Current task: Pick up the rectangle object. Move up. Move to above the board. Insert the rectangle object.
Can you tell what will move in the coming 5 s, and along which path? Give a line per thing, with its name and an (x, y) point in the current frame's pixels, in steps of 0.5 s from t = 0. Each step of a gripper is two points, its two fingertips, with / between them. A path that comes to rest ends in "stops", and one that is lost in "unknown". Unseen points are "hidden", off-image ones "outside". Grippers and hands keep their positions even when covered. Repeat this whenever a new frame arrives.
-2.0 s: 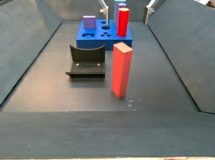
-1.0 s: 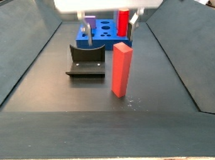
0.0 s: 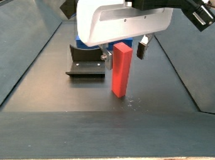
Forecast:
red rectangular block: (121, 69) (124, 68) (123, 68) (125, 65) (126, 50) (122, 34) (119, 16) (118, 5) hidden hidden hidden
gripper: (111, 67)/(138, 58) (119, 64)/(131, 60) (118, 64)/(130, 60) (119, 61)/(131, 58) (120, 45)/(134, 42) (116, 24)/(130, 22) outside outside outside outside outside

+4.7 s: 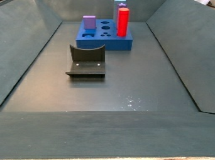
red rectangular block: hidden hidden hidden (107, 0) (103, 1) (100, 4) (99, 6) (99, 8) (96, 8) (93, 8) (87, 8)

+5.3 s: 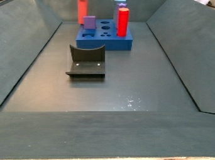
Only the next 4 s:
red rectangular block: (83, 8) (85, 7) (87, 7) (93, 7) (89, 7) (88, 7) (89, 7) (90, 8) (92, 12)
gripper: outside outside outside outside outside outside outside outside (92, 4)/(91, 6)

